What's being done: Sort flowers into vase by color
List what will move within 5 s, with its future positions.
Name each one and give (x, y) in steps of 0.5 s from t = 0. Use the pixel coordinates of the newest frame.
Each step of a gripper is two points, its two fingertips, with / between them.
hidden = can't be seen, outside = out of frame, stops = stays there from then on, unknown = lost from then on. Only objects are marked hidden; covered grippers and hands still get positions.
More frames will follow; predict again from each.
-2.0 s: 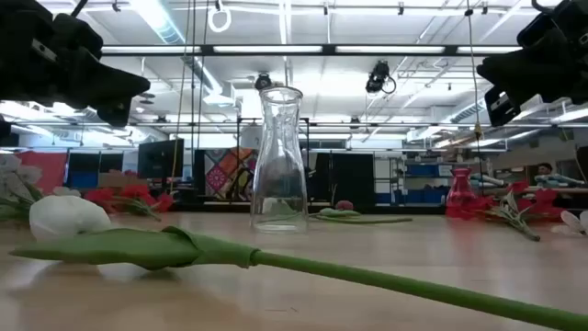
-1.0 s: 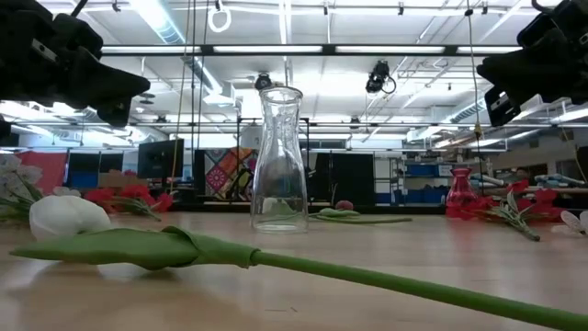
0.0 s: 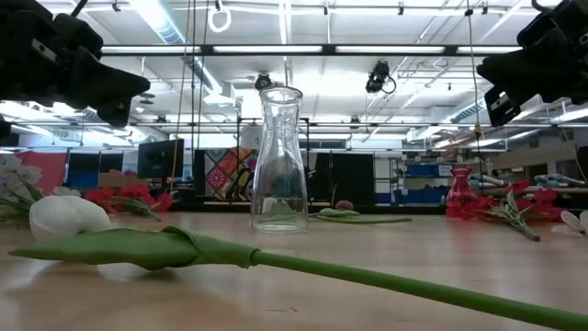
red flower bunch: (510, 208) (510, 208) (510, 208) (510, 208) (510, 208) (510, 208) (510, 208) (510, 208) (510, 208) (510, 208) (494, 204)
robot's left gripper: (146, 87)/(143, 85) (147, 81)/(144, 79) (145, 23)/(143, 19) (153, 38)/(152, 34) (175, 59)/(175, 55) (189, 96)/(193, 88) (162, 141)/(177, 131) (172, 154)/(187, 144) (190, 142)/(203, 132) (191, 141)/(202, 132) (209, 126)/(218, 115)
robot's right gripper: (482, 68)/(476, 73) (482, 68)/(476, 73) (461, 58)/(458, 63) (459, 77)/(460, 82) (439, 85)/(440, 91) (390, 59)/(392, 64) (364, 85)/(366, 88) (432, 147)/(449, 152) (504, 204)/(547, 204) (493, 224)/(536, 229) (514, 225)/(519, 225)

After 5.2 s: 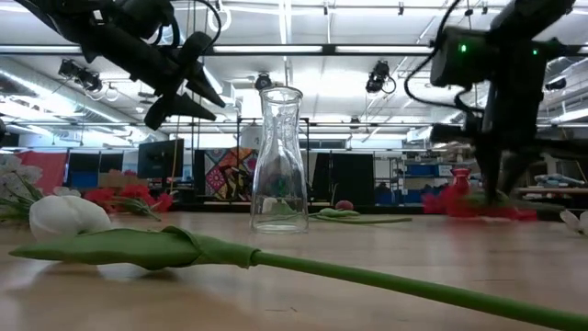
red flower bunch: (483, 202) (410, 116) (315, 14) (284, 10) (285, 19) (270, 43) (260, 55) stops
robot's left gripper: (216, 118)/(224, 105) (219, 113)/(227, 100) (230, 92)/(235, 79) (232, 90)/(236, 76) (232, 89)/(236, 74) (229, 97)/(233, 82) (197, 136)/(204, 123) (135, 170)/(142, 161) (130, 171)/(144, 163) (125, 177)/(143, 173) (134, 206)/(152, 202)
robot's right gripper: (489, 202)/(494, 203) (411, 121)/(413, 123) outside outside (279, 5)/(281, 18) (316, 17)/(321, 48) (401, 105)/(428, 124) (472, 146)/(514, 158) (448, 125)/(484, 146) (448, 115)/(480, 139) (449, 115)/(483, 139)

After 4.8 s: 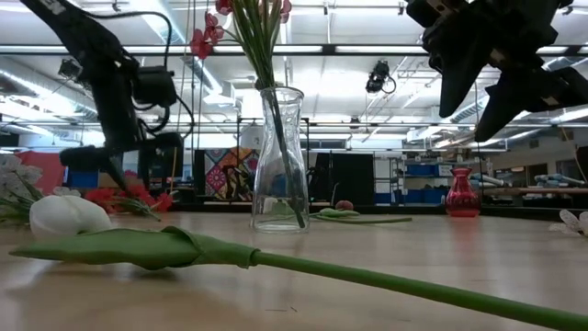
red flower bunch: (130, 200) (130, 202) (147, 194) (191, 127) (236, 61) (277, 8) (308, 9) (317, 11) (331, 13) (333, 14) (306, 17)
robot's left gripper: (131, 195)/(149, 191) (126, 218)/(146, 216) (143, 205)/(144, 205) (204, 142)/(205, 142) (251, 51)/(251, 50) outside outside outside outside (250, 2)/outside (223, 40)/(226, 24)
robot's right gripper: (446, 115)/(480, 139) (448, 116)/(482, 139) (441, 119)/(474, 142) (401, 114)/(429, 138) (371, 76)/(389, 99) (354, 3)/(360, 28) outside outside outside outside outside

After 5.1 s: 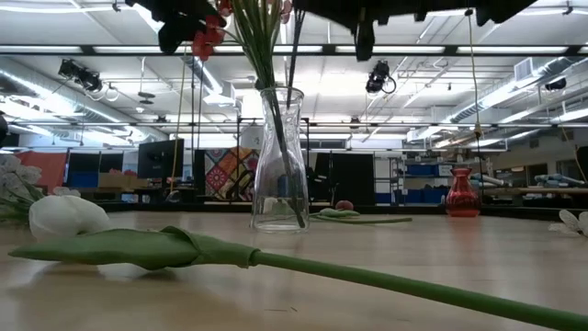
red flower bunch: (300, 18) (306, 44) (304, 52) (302, 59) stops
white tulip: (230, 255) (230, 255) (230, 255) (230, 255) (230, 255) (230, 255) (230, 255) (230, 255) (233, 226) (250, 80) hidden
robot's left gripper: (221, 40)/(224, 25) (218, 41)/(221, 28) (155, 95)/(166, 85) (123, 104)/(140, 95) (111, 129)/(129, 116) (107, 126)/(120, 112) (67, 99)/(56, 77) (68, 83)/(56, 58) (77, 84)/(66, 61) (73, 83)/(62, 59) outside
robot's right gripper: (295, 3)/(296, 6) (302, 23)/(307, 48) (372, 28)/(374, 48) (464, 86)/(480, 97) (543, 109)/(564, 134) outside (469, 7)/(453, 88) (255, 171)/(299, 194) (300, 273)/(313, 268) (299, 145)/(300, 146) outside

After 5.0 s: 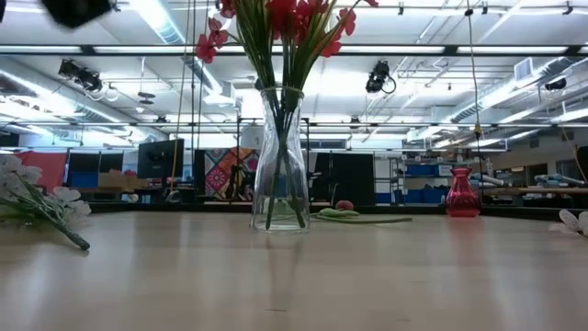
white tulip: hidden hidden hidden hidden hidden hidden (278, 23) (288, 24) (306, 27) (310, 32) (308, 33)
robot's left gripper: outside outside outside outside outside outside outside outside outside outside (149, 56)/(144, 31)
robot's right gripper: outside outside outside outside outside outside outside outside outside outside/(366, 7) (436, 46)/(454, 53)

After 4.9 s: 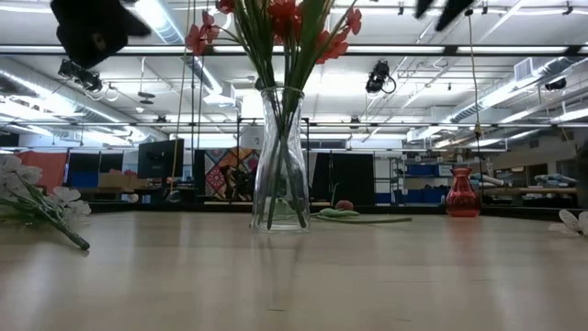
robot's left gripper: (147, 35)/(139, 5) (163, 96)/(167, 80) (160, 121)/(170, 109) (148, 132)/(160, 121) (138, 137)/(152, 127) (137, 138)/(151, 128) (136, 138)/(150, 129) (129, 141)/(142, 131) (114, 146)/(126, 138) (108, 149)/(119, 141) (106, 149)/(116, 142)
robot's right gripper: (423, 22)/(442, 34) (431, 128)/(446, 132) (354, 162)/(362, 171) (311, 180)/(319, 187) (310, 209)/(318, 213) (301, 201)/(309, 205) (311, 215)/(319, 218) (303, 212)/(311, 216) (298, 212)/(308, 216) (290, 207)/(302, 210) (299, 224)/(308, 225)

